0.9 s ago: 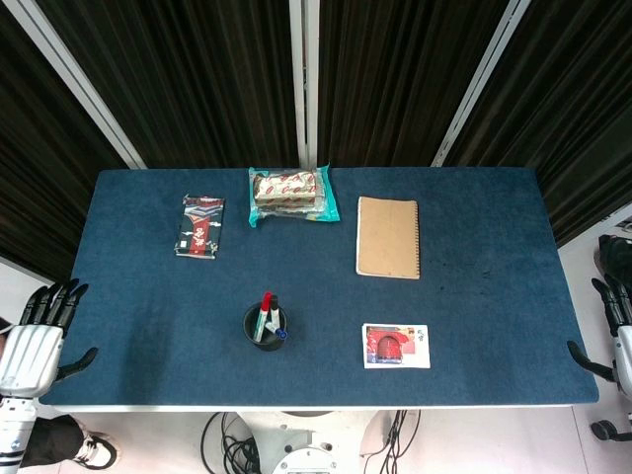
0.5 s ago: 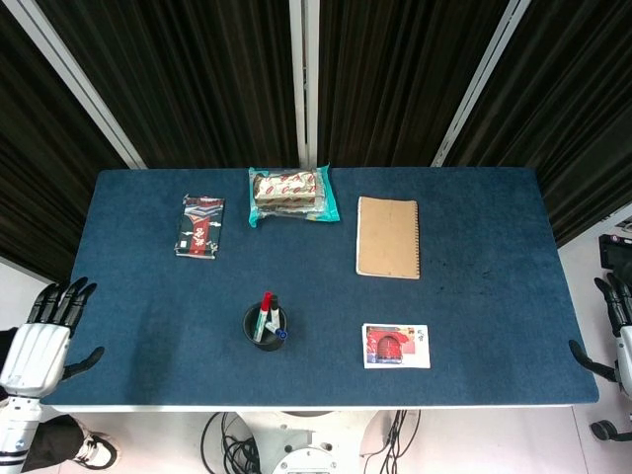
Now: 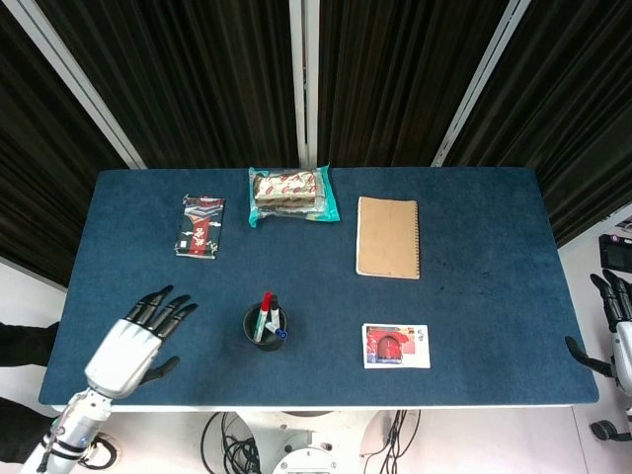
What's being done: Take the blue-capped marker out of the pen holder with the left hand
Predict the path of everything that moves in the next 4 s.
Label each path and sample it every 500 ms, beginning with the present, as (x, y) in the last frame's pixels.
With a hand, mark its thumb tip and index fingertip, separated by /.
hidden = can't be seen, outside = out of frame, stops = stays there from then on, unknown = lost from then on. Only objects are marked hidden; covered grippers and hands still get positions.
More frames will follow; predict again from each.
blue-capped marker: (275, 330) (275, 330) hidden hidden hidden hidden (235, 307) (227, 294) (230, 276)
left robot hand: (178, 358)/(196, 305) (246, 366)/(275, 333) (271, 356)/(298, 328) (273, 349)/(290, 331) (275, 343)/(286, 335) (273, 337)/(284, 329) (254, 311)/(255, 302) (235, 293)/(236, 283) (227, 286)/(236, 238)
right robot hand: (568, 338)/(592, 276) (581, 337)/(609, 274) (580, 337)/(608, 274) (583, 339)/(609, 276) (584, 341)/(609, 277) (584, 342)/(612, 277) (582, 341)/(608, 277) stops

